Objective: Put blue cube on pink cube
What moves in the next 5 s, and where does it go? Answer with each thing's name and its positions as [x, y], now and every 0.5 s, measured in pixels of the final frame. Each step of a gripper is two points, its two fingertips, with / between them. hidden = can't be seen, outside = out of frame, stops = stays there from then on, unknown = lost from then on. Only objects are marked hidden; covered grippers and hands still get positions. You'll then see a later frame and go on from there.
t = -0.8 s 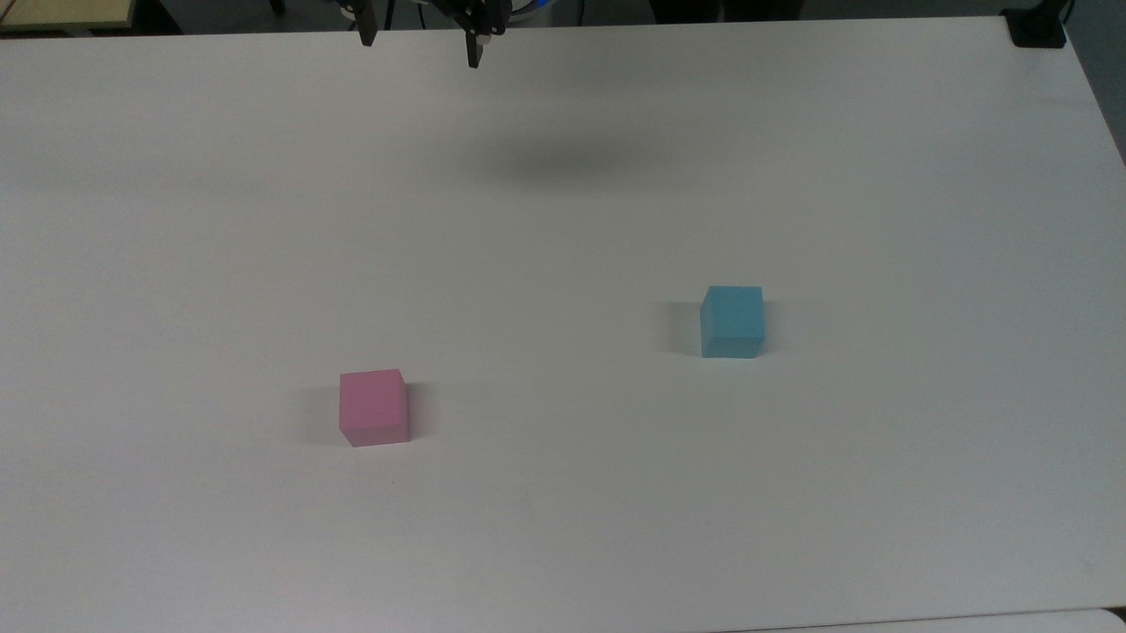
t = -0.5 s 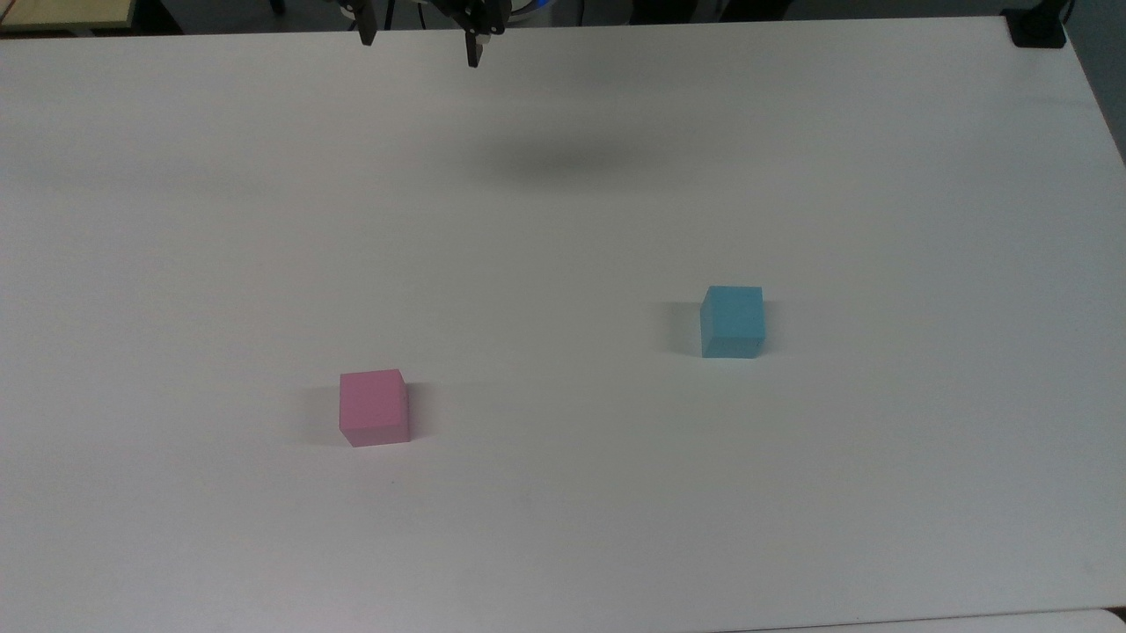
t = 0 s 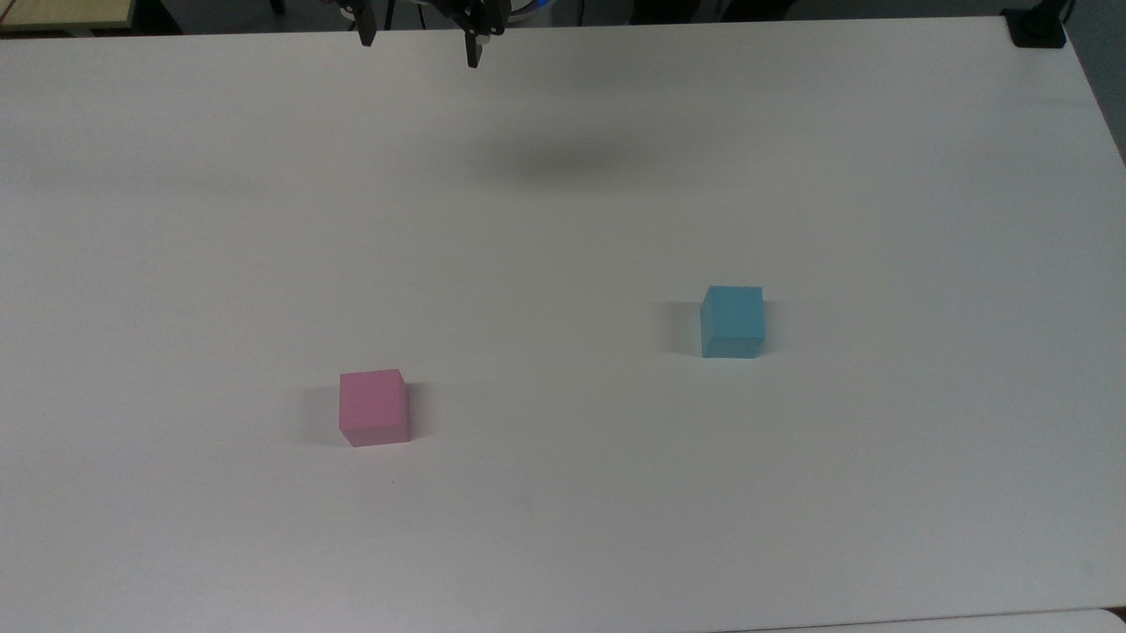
blue cube: [732, 322] [732, 322] [732, 322] [732, 322] [732, 322] [732, 322] [730, 323] [699, 285] [510, 271] [358, 308] [341, 340]
gripper: [374, 41]/[469, 61] [391, 57]/[486, 74] [476, 126]/[571, 135] [625, 211]/[716, 216] [704, 276]/[785, 280] [701, 304]/[780, 308] [709, 314]/[762, 318] [721, 298]/[773, 300] [504, 254]/[562, 254] [306, 294]/[364, 301] [314, 321]/[370, 328]

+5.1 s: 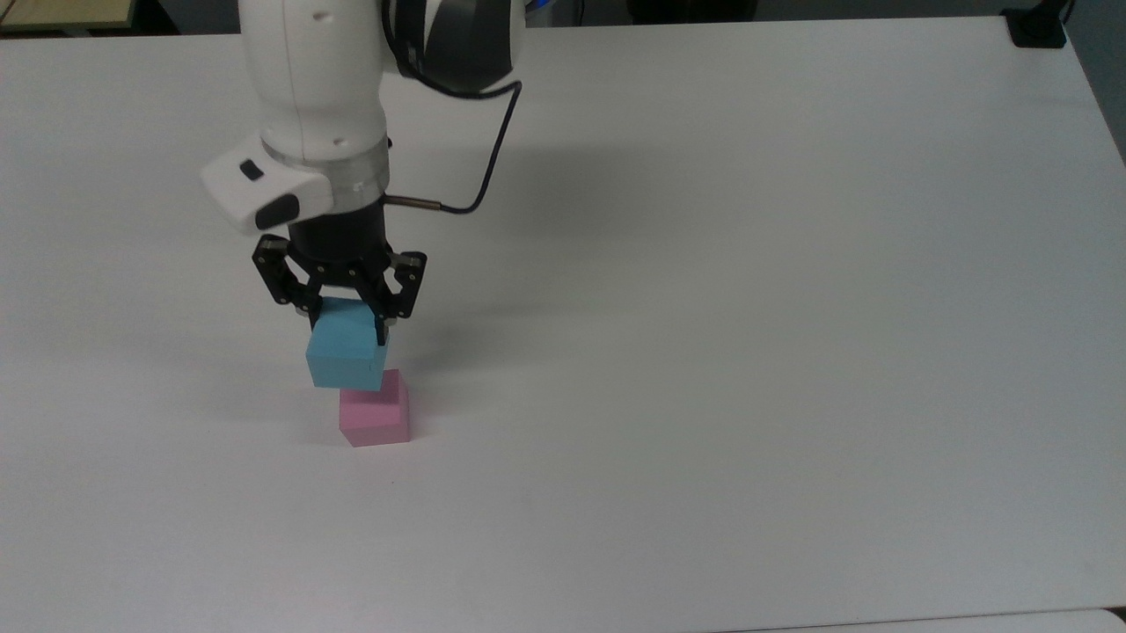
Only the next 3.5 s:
blue cube: [347, 345] [374, 372] [373, 382] [362, 385] stops
gripper: [321, 329]/[377, 336] [353, 363]/[406, 368] [352, 367]/[403, 372] [337, 371]/[388, 378] [323, 366]/[407, 378] [324, 360]/[413, 375] [362, 191]/[457, 202] [422, 46]/[519, 49]

